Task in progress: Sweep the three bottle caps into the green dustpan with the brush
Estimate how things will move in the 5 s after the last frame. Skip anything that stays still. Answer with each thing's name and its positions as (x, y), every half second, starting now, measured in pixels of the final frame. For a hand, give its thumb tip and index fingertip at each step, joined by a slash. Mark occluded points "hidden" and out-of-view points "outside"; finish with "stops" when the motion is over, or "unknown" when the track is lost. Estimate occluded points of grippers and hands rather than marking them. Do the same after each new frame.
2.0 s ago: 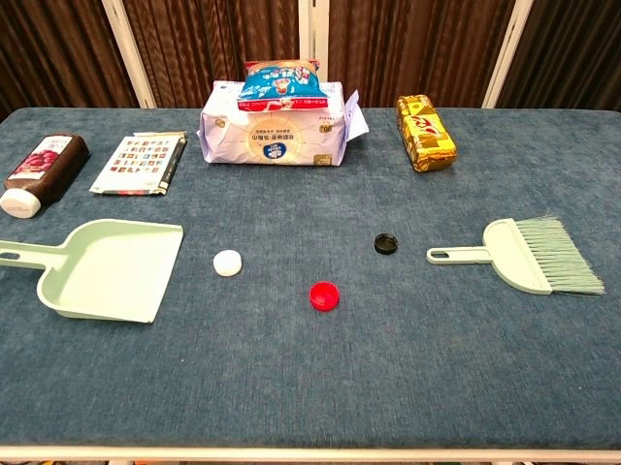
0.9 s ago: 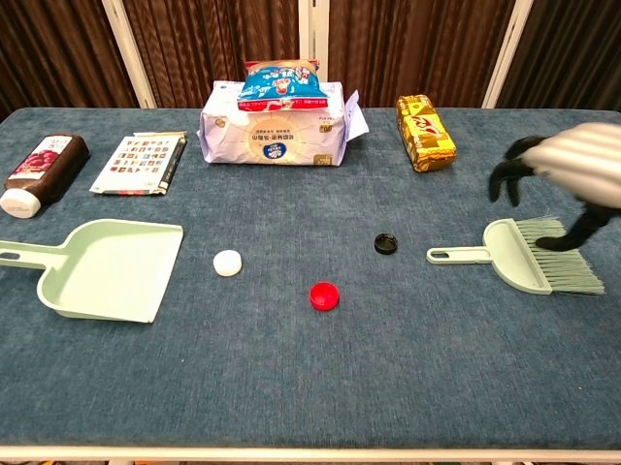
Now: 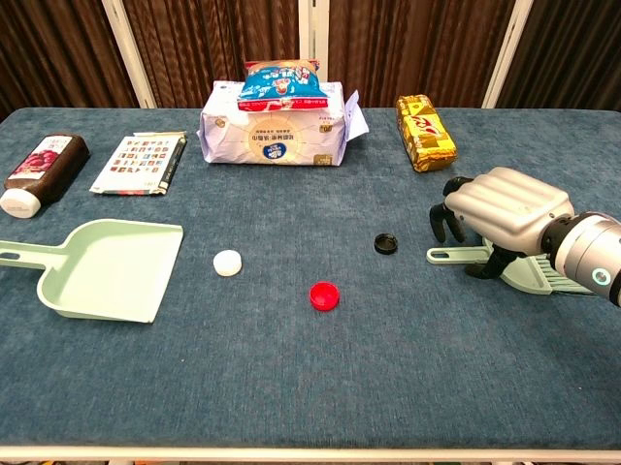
green hand brush: (524, 256) (523, 255) (551, 182) (566, 138) (576, 124) (577, 132) (549, 167) (463, 216) (364, 248) (328, 223) (345, 236)
green dustpan: (99, 268) (99, 268) (99, 268) (99, 268) (99, 268) (98, 268) (108, 263) (125, 256) (152, 267) (195, 271) (223, 273)
white bottle cap: (227, 263) (227, 263) (227, 263) (227, 263) (227, 263) (227, 263) (227, 263) (227, 263) (236, 264) (268, 266) (292, 267)
black bottle cap: (386, 243) (386, 243) (386, 243) (386, 243) (386, 243) (386, 243) (386, 243) (386, 243) hidden (326, 257) (326, 257)
left robot hand: outside outside outside (12, 280)/(41, 232) (20, 275)/(42, 235) (30, 270)/(42, 242) (42, 267)/(48, 242) (58, 260)/(62, 235) (85, 266)/(92, 242) (129, 267)/(136, 243) (158, 270)/(164, 245)
right robot hand: (467, 270)/(441, 240) (463, 267)/(443, 246) (487, 183)/(469, 156) (504, 135)/(487, 109) (514, 120)/(498, 94) (517, 126)/(501, 102) (492, 152)/(477, 127) (419, 192)/(405, 166) (321, 227)/(305, 198) (288, 194)/(271, 161) (305, 209)/(290, 178)

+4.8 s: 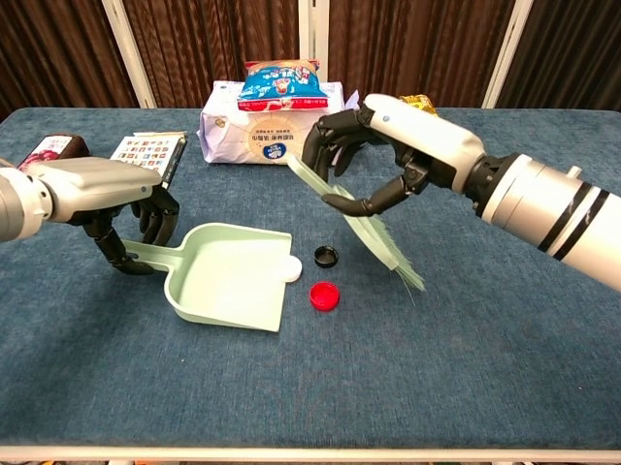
green hand brush: (362, 225) (320, 252) (288, 246) (320, 220) (342, 235) (333, 234) (344, 222) (331, 236) (296, 242) (260, 213) (352, 155)
green dustpan: (216, 274) (232, 271) (260, 273) (262, 269) (258, 264) (254, 259) (238, 259) (244, 262) (250, 263) (258, 264) (264, 257)
white bottle cap: (288, 268) (297, 264) (303, 281) (287, 282) (280, 277) (272, 275) (254, 277) (258, 277) (264, 279) (249, 276) (256, 271)
red bottle cap: (324, 295) (324, 295) (313, 302) (300, 302) (291, 298) (285, 296) (266, 297) (270, 298) (278, 299) (272, 297) (282, 278)
black bottle cap: (326, 257) hidden (339, 258) (357, 259) hidden (340, 268) (340, 268) (337, 270) (307, 280) (279, 277) (299, 259)
left robot hand: (151, 270)/(159, 245) (167, 270)/(171, 246) (197, 278)/(202, 253) (200, 271)/(205, 246) (197, 267)/(203, 242) (192, 264)/(199, 239) (176, 259)/(184, 234) (181, 258)/(191, 234) (188, 260)/(198, 236) (194, 260)/(208, 235) (197, 254)/(230, 218)
right robot hand: (322, 198)/(308, 168) (278, 227)/(264, 195) (245, 217)/(232, 184) (284, 191)/(270, 156) (308, 206)/(295, 174) (302, 202)/(290, 169) (312, 186)/(301, 152) (300, 201)/(289, 168) (263, 204)/(253, 172) (231, 166)/(229, 130) (329, 112)/(321, 70)

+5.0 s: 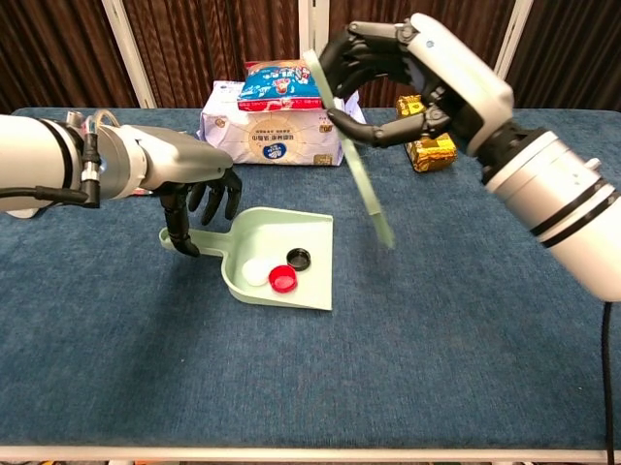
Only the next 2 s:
green hand brush: (352, 155) (444, 208) (467, 230) (485, 247) (485, 247)
left robot hand: (197, 254)/(230, 218) (153, 202)/(189, 141) outside outside outside
right robot hand: (329, 112)/(321, 70) (407, 195)/(388, 167) (498, 188)/(475, 145) (571, 183)/(544, 128) outside

